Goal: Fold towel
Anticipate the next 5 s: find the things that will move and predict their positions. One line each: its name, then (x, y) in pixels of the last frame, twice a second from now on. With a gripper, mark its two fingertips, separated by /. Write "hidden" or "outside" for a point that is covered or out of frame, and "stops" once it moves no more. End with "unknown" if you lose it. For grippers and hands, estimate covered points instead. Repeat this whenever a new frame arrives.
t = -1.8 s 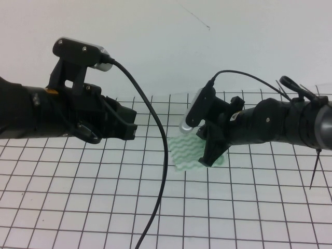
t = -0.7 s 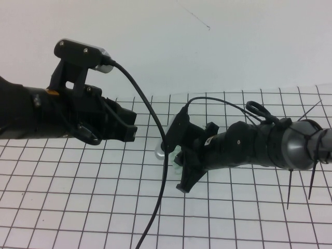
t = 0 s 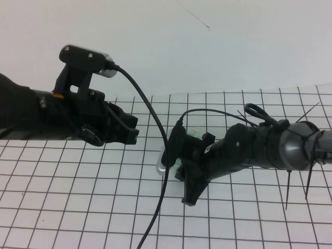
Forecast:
green wavy-striped towel: (193, 155) (193, 157) (193, 157) (193, 157) (193, 157) (193, 157) (184, 157) (183, 157) (183, 157) (175, 161) (169, 164)
left gripper: (137, 119)/(137, 134) (137, 118)/(137, 134) (133, 120)/(135, 135) (130, 121)/(133, 136) (130, 121)/(133, 136) (130, 119)/(133, 134) (130, 120)/(132, 134) (133, 126)/(137, 136) (135, 129)/(140, 138) (134, 134)/(138, 143) (139, 148)/(143, 155)
right gripper: (187, 203)/(178, 175) (179, 166)/(175, 139) (162, 161)/(160, 143) (173, 144)/(177, 125) (183, 156)/(188, 138) (176, 133)/(183, 112) (162, 161)/(166, 147) (191, 144)/(190, 137) (206, 149)/(203, 145) (207, 163)/(202, 156) (198, 169)/(192, 161)

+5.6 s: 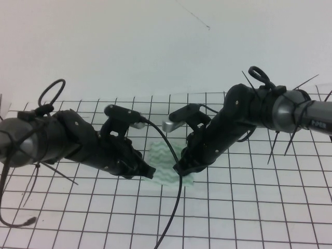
left gripper: (149, 169)/(153, 174) (151, 168)/(154, 173) (110, 91)/(106, 113) (79, 103)/(77, 126) (53, 143)/(55, 159) (26, 183)/(34, 193) (17, 209)/(24, 216) (2, 238)/(8, 240) outside outside outside
right gripper: (180, 173)/(176, 167) (183, 153)/(178, 143) (261, 52)/(254, 39) outside outside outside outside outside outside outside outside

